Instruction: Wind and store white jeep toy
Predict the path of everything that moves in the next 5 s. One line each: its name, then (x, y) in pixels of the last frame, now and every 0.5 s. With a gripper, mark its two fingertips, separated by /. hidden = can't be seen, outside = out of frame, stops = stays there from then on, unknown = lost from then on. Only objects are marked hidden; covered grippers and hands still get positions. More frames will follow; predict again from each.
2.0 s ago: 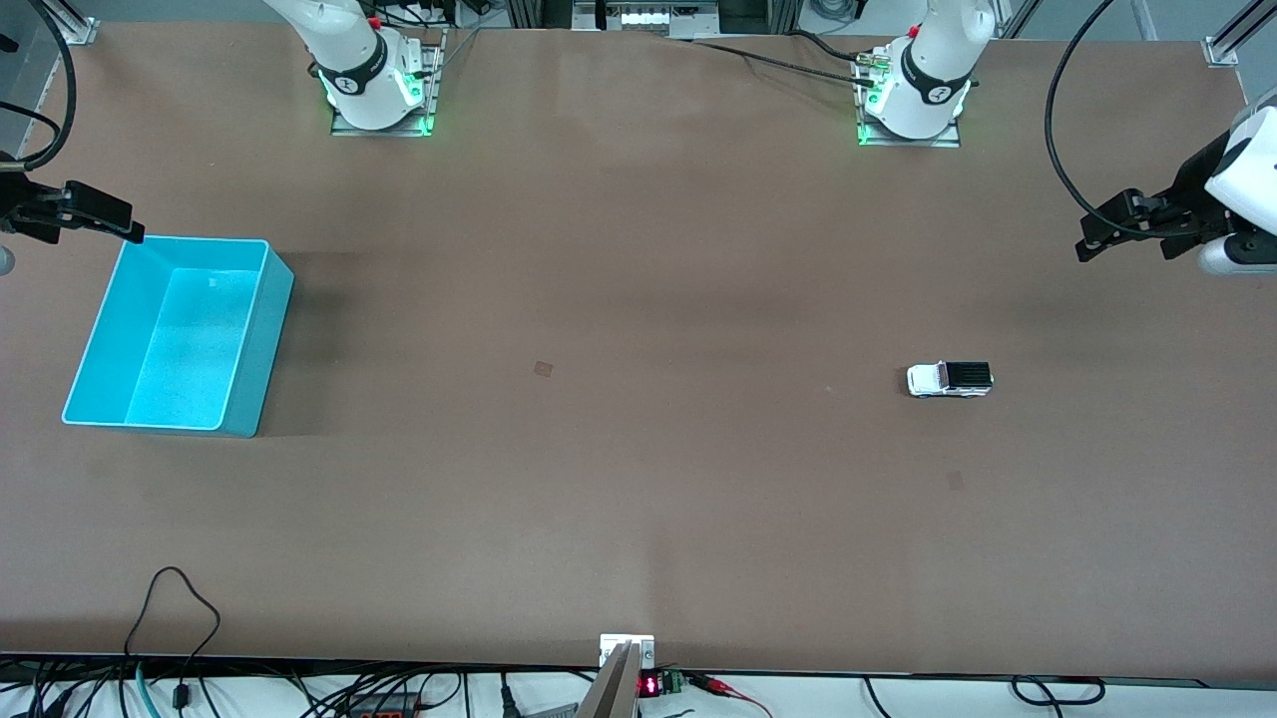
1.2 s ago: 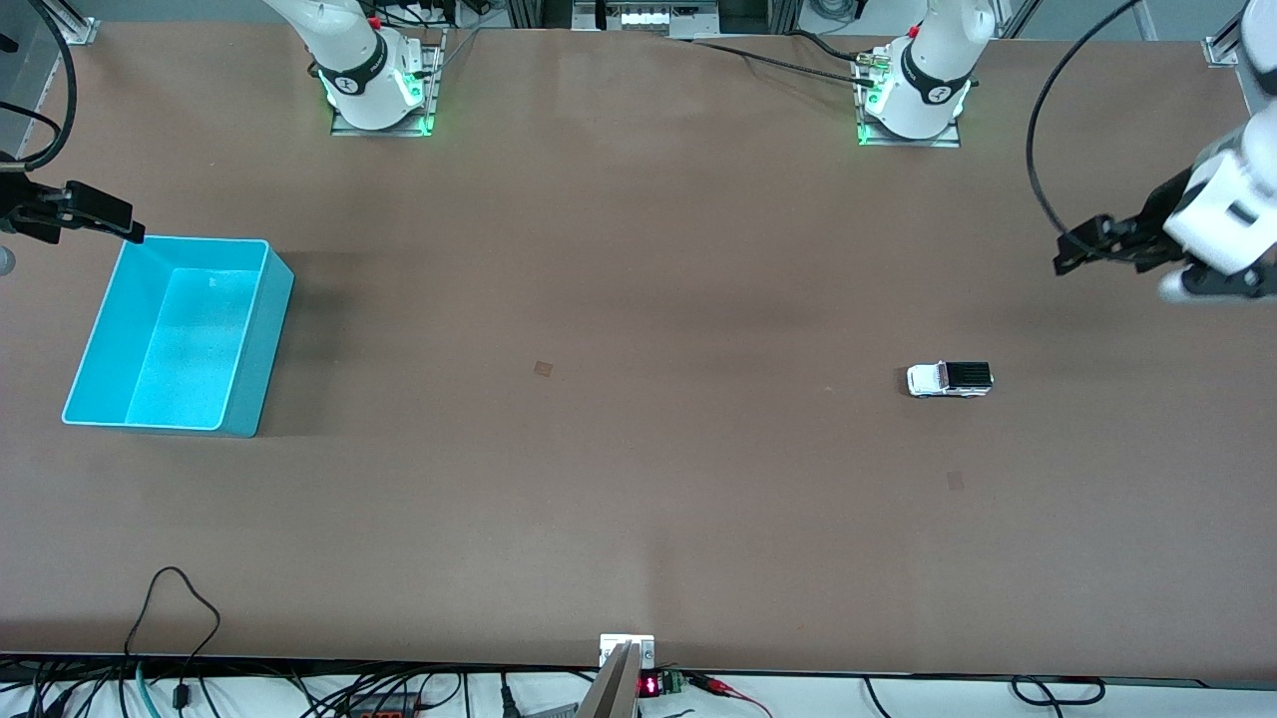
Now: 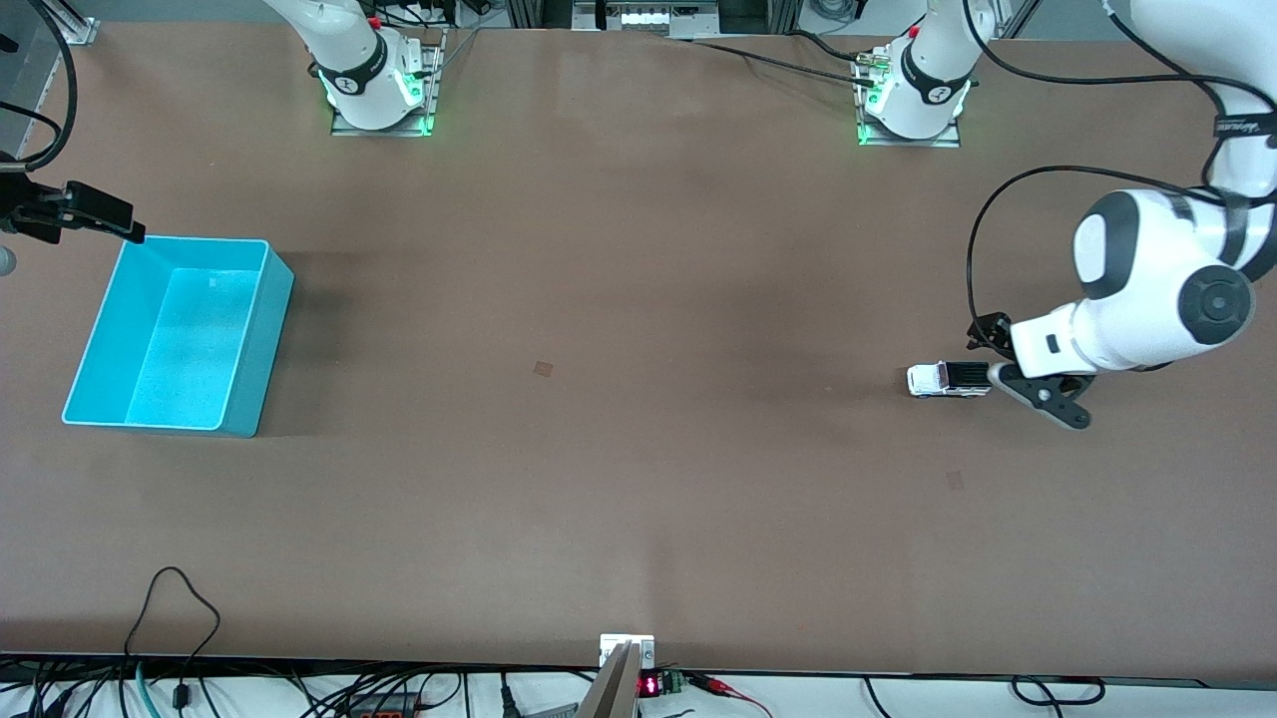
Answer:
robot's left gripper: (971, 344)/(1020, 376) (970, 344)/(998, 394) (973, 355)/(989, 406) (965, 347)/(977, 397) (960, 347)/(970, 396) (956, 348)/(965, 395) (957, 361)/(959, 397) stops

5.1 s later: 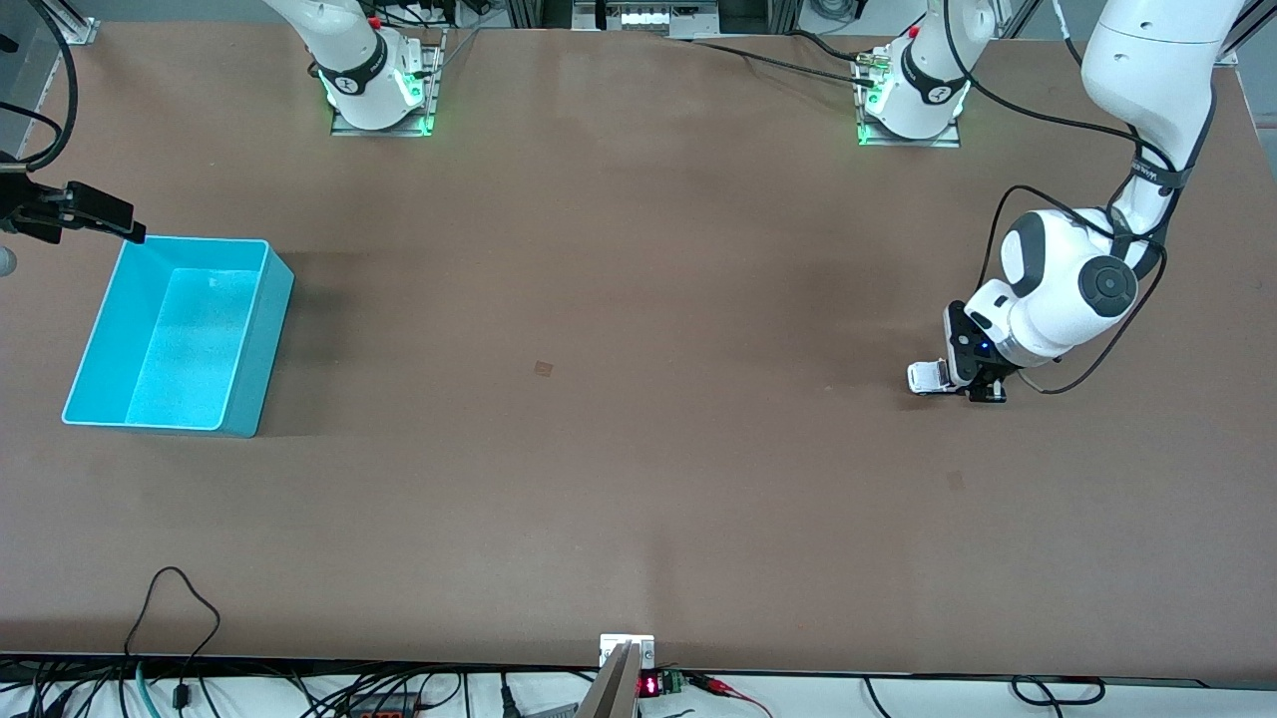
white jeep toy: (950, 377) (955, 377) (965, 377) (979, 377) (991, 377) (1001, 377) (1015, 377) (1026, 377) (1032, 377) (1015, 377) (961, 377)
robot's left gripper: (955, 364)/(959, 390) (958, 364)/(962, 390) (970, 363)/(975, 390) (984, 363)/(990, 389) (996, 363)/(1002, 389) (1005, 363)/(1011, 389) (1018, 364)/(1024, 390) (1031, 364)/(1036, 391) (1042, 365)/(1047, 391) (1038, 358)/(1043, 406) (1050, 351)/(1053, 406)

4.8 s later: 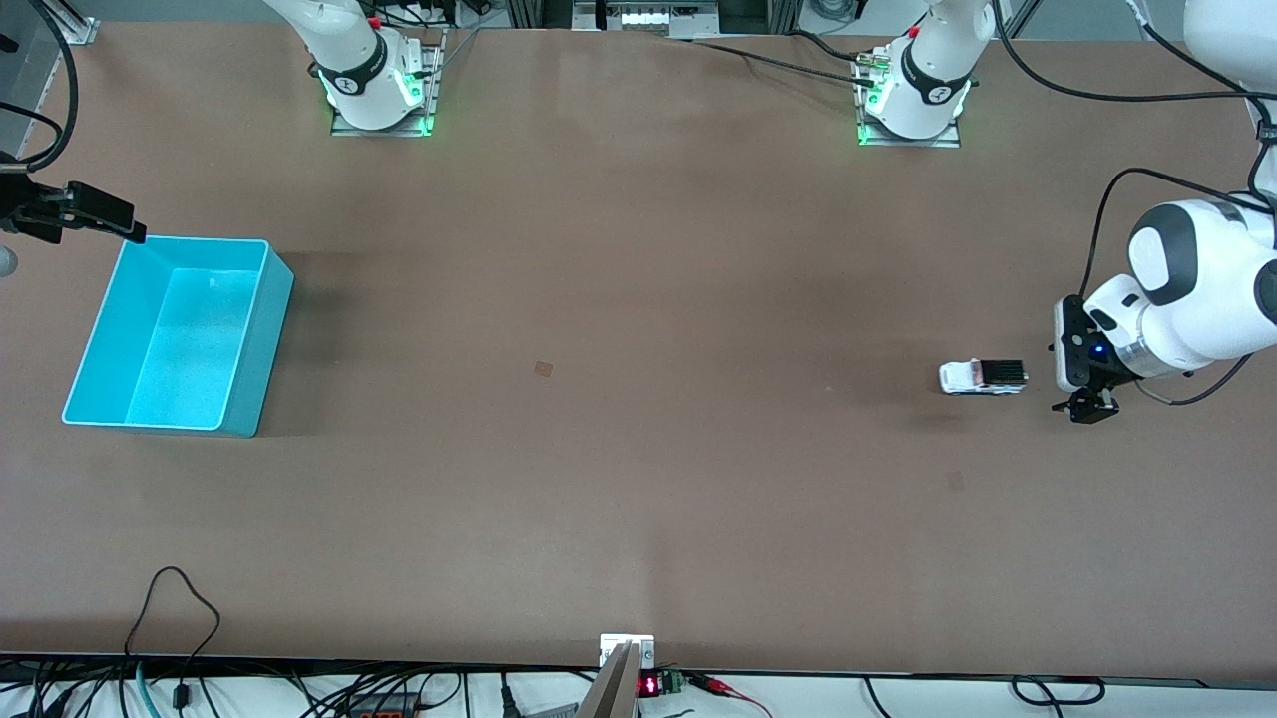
white jeep toy: (984, 377) (909, 377) (833, 377) (754, 375) (671, 375) (597, 375) (558, 373) stops
robot's left gripper: (1052, 352)/(1055, 406) (1037, 351)/(1037, 406) (1017, 352)/(1016, 407) (984, 352)/(984, 407) (970, 351)/(974, 408) (963, 354)/(985, 410) (964, 368)/(1011, 414) (1000, 382)/(1063, 411) (1047, 375)/(1117, 383) (1075, 349)/(1146, 346) (1085, 307)/(1159, 303)
robot's right gripper: (76, 236)/(152, 236) (76, 236)/(152, 236) (76, 236)/(152, 236) (76, 236)/(152, 236) (76, 236)/(153, 236) (77, 236)/(153, 236) (77, 236)/(153, 236) (79, 238)/(155, 238) (120, 250)/(190, 244) (202, 267)/(267, 249) (278, 284)/(331, 245)

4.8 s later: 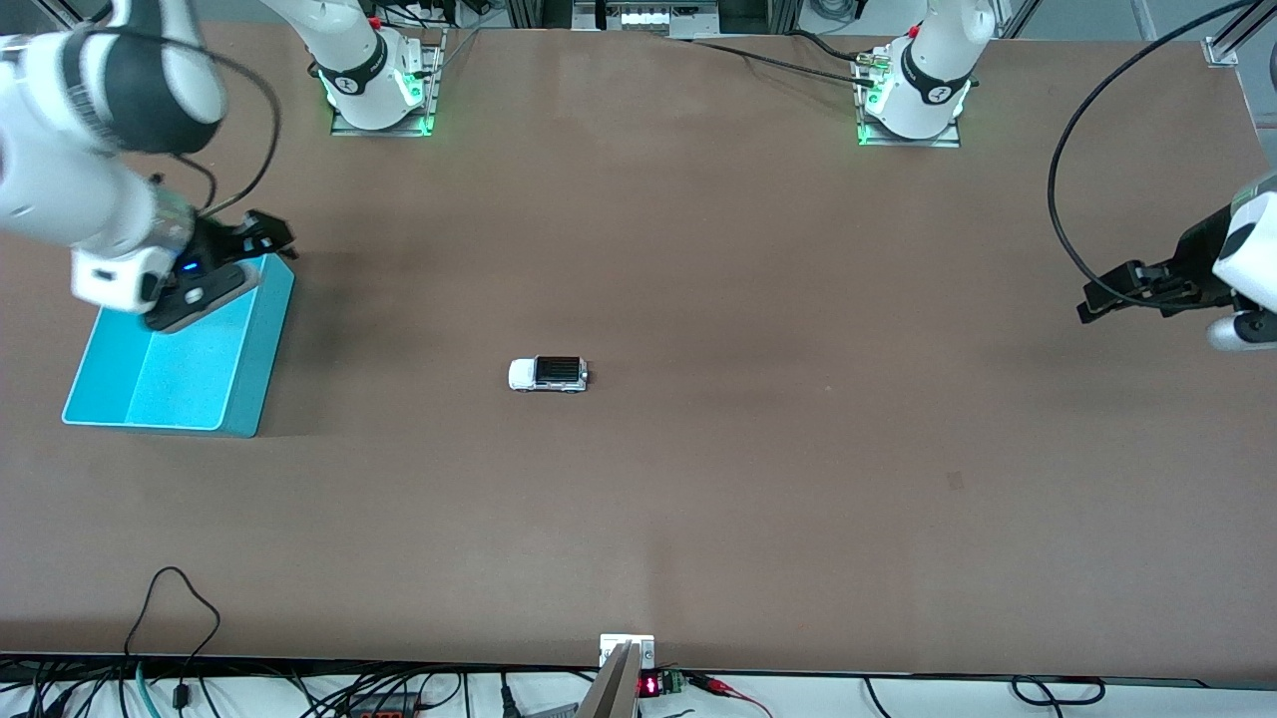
white jeep toy: (549, 373) (549, 373) (549, 373) (549, 373) (549, 373) (549, 373) (549, 373) (547, 384) (511, 399) (368, 404) (247, 369)
robot's left gripper: (1083, 316)/(1156, 311) (1085, 297)/(1160, 294) (1082, 288)/(1157, 286) stops
robot's right gripper: (239, 286)/(296, 254) (397, 288)/(434, 238) (471, 314)/(489, 262) (513, 356)/(525, 305) (525, 372)/(535, 322) (547, 391)/(555, 341) (556, 396)/(562, 347) (549, 399)/(554, 368) (518, 409)/(529, 382) (352, 408)/(379, 384) (197, 369)/(234, 356)

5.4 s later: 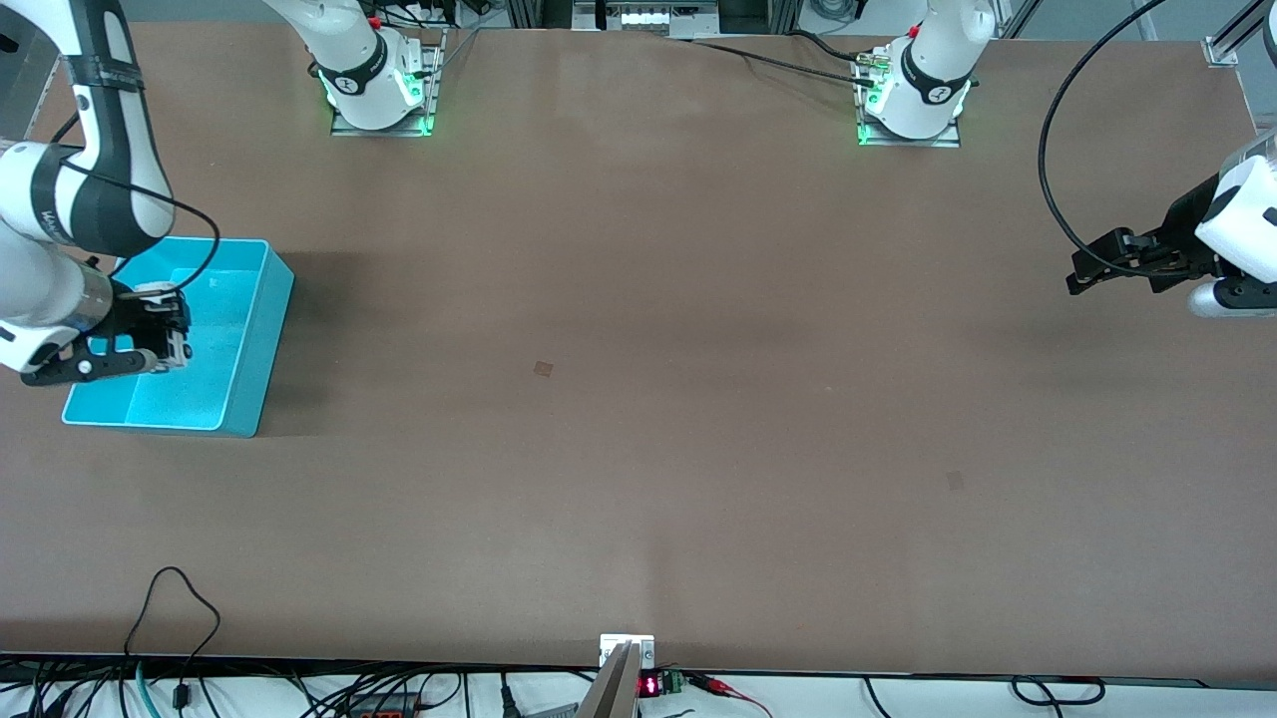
white jeep toy: (164, 339) (181, 329) (204, 328) (218, 328) stops
robot's right gripper: (152, 330)/(188, 325) (171, 324)/(203, 323) (203, 325)/(233, 326) (210, 324)/(239, 325) (201, 324)/(242, 325) (163, 327)/(220, 328) (63, 292)/(133, 291) (70, 263)/(147, 254) (79, 255)/(156, 248) (71, 254)/(149, 248) (69, 251)/(147, 245)

